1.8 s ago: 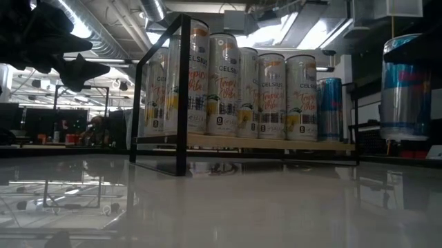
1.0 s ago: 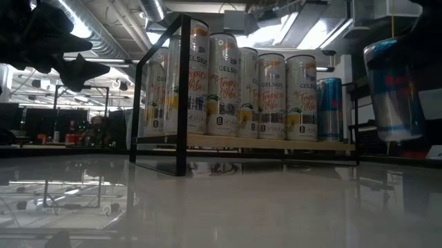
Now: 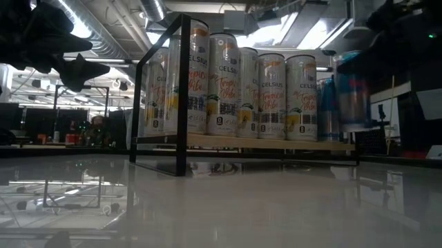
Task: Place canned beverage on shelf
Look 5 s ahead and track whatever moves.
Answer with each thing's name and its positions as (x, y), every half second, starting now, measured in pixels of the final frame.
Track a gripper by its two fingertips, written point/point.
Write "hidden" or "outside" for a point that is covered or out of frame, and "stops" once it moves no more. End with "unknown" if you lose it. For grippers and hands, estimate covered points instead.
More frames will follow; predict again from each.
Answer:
blue and silver Red Bull can: (353, 91) (334, 101) (331, 102) (334, 102) (339, 103) (341, 103) (333, 102) (324, 101) (322, 102) (317, 105) (314, 106)
white Celsius can: (301, 98) (300, 99) (298, 99) (297, 99) (297, 99) (296, 99) (295, 100) (294, 100) (293, 101) (288, 102) (286, 102)
robot's right gripper: (338, 69)/(333, 77) (317, 77)/(315, 83) (312, 80)/(311, 85) (310, 78)/(310, 84) (316, 87)/(315, 94) (324, 76)/(319, 86) (310, 72)/(307, 84) (301, 77)/(303, 84) (301, 79)/(305, 83) (299, 85)/(305, 88) (293, 88)/(299, 91)

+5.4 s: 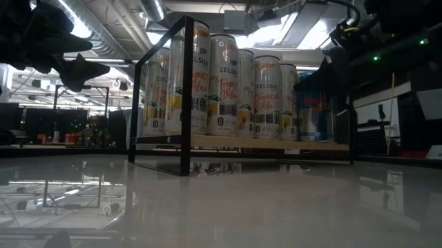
robot's right gripper: (293, 88)/(300, 91) (293, 88)/(299, 91) (292, 87)/(300, 91) (290, 79)/(298, 85) (290, 72)/(298, 78) (297, 48)/(305, 56) (323, 10)/(322, 26) (365, 11)/(350, 25) (390, 16)/(373, 27) (386, 24)/(371, 33) (382, 30)/(367, 38)

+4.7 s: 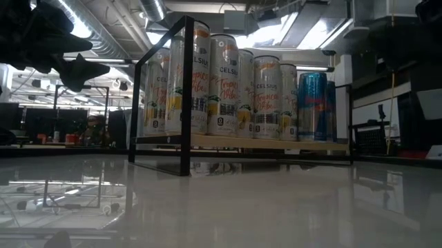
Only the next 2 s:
robot's right gripper: (386, 30)/(370, 39) (368, 46)/(357, 51) (361, 56)/(350, 62) (351, 65)/(344, 71) (350, 66)/(344, 71)

